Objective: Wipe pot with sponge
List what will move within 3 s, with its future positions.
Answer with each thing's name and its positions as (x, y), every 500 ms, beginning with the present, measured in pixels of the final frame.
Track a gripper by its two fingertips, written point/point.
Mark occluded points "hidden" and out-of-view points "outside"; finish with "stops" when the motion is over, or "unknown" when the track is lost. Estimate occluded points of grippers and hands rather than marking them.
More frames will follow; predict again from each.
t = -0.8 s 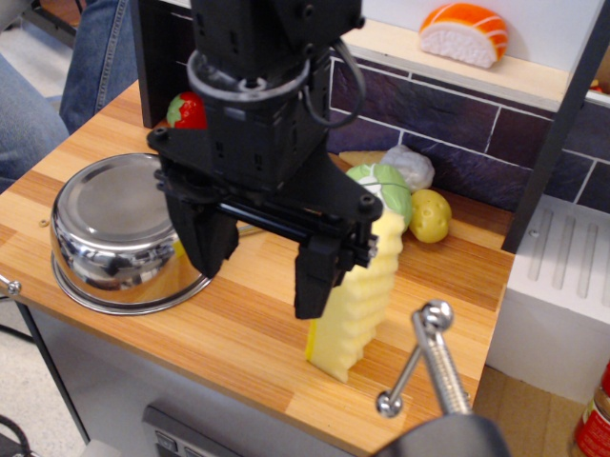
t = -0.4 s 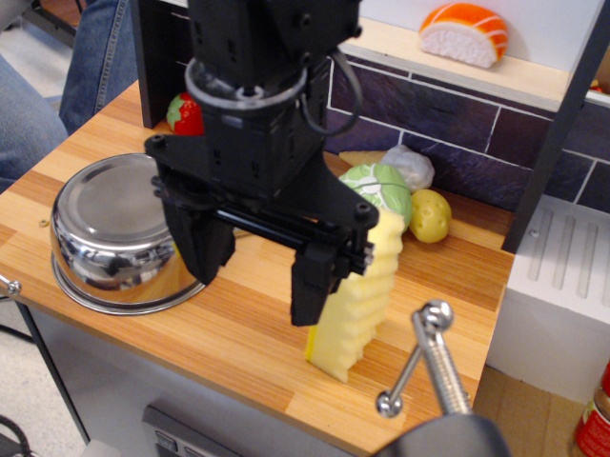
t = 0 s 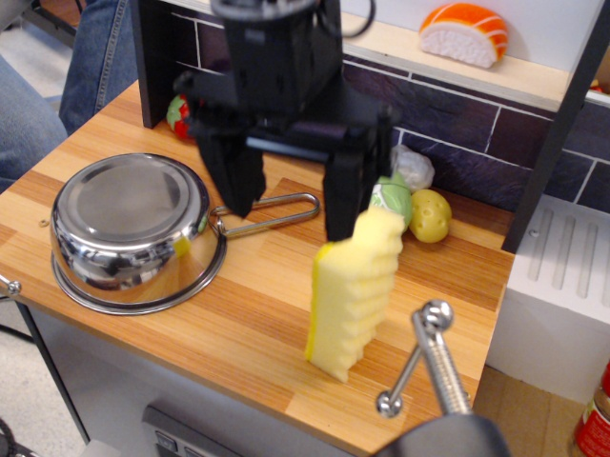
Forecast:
yellow sponge: (354, 289) (354, 289) (354, 289) (342, 278) (279, 189) (219, 181) (158, 174)
black robot gripper: (241, 214)/(338, 238) (279, 224)/(367, 252) (310, 244)/(391, 274) (311, 242)/(368, 269) (253, 135)/(287, 158) (178, 136)/(213, 155) (104, 136)/(138, 152)

